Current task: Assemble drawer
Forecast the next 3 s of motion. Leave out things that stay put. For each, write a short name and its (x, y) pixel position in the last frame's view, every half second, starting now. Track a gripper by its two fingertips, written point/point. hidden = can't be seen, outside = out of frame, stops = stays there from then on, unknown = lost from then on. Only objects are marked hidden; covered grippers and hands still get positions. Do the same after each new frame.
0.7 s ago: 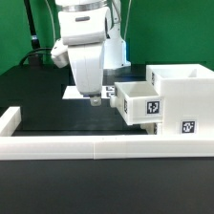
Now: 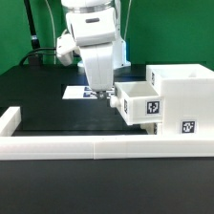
white drawer with round knob: (146, 101) (159, 100) (165, 100) (168, 100) (173, 99) (177, 99) (178, 99)
gripper: (100, 97)/(97, 81) (124, 96)/(122, 80) (130, 96)/(128, 80) (119, 98)/(118, 82) (131, 101)/(131, 84) (135, 101)/(136, 84) (128, 101)/(131, 84)

